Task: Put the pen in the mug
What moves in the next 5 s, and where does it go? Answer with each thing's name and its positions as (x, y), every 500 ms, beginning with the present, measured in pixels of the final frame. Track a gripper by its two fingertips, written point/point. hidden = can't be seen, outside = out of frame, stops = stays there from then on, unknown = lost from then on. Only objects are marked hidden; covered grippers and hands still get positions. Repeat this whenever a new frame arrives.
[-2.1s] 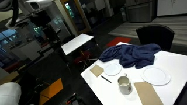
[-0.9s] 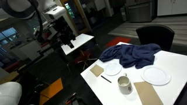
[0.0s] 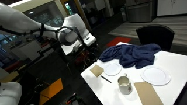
gripper: (96, 61)/(98, 53) (98, 67)/(100, 59) (98, 68)/(100, 60) (101, 71)/(104, 63) (104, 73)/(108, 65) (105, 77)/(109, 69) (105, 77)/(109, 70) (105, 79)/(111, 72) (107, 81)/(111, 76) (106, 82)/(110, 77) (105, 82)/(109, 78)

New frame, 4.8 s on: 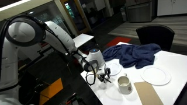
black pen: (106, 79) (106, 79) (106, 79) (106, 76) (106, 72) (106, 68) (106, 66) (106, 66) (112, 62) (115, 67) (116, 72)
gripper: (105, 82)/(109, 77) (105, 82)/(109, 78) (107, 80)/(108, 79) (107, 78)/(108, 77) (107, 73)/(108, 72) (108, 69)/(109, 68) (107, 67)/(108, 66) (107, 68)/(108, 67) (113, 64)/(114, 63) (116, 68)/(117, 66) (116, 73)/(117, 72)

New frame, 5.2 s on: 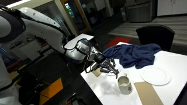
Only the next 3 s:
black pen: (117, 73) (121, 73) (123, 77) (124, 79) (125, 81) stops
gripper: (117, 74)/(118, 73) (121, 74)/(122, 73) (124, 74)/(125, 73) (125, 78)/(125, 77) (124, 81)/(127, 78) (121, 81)/(128, 73) (117, 73)/(125, 64)

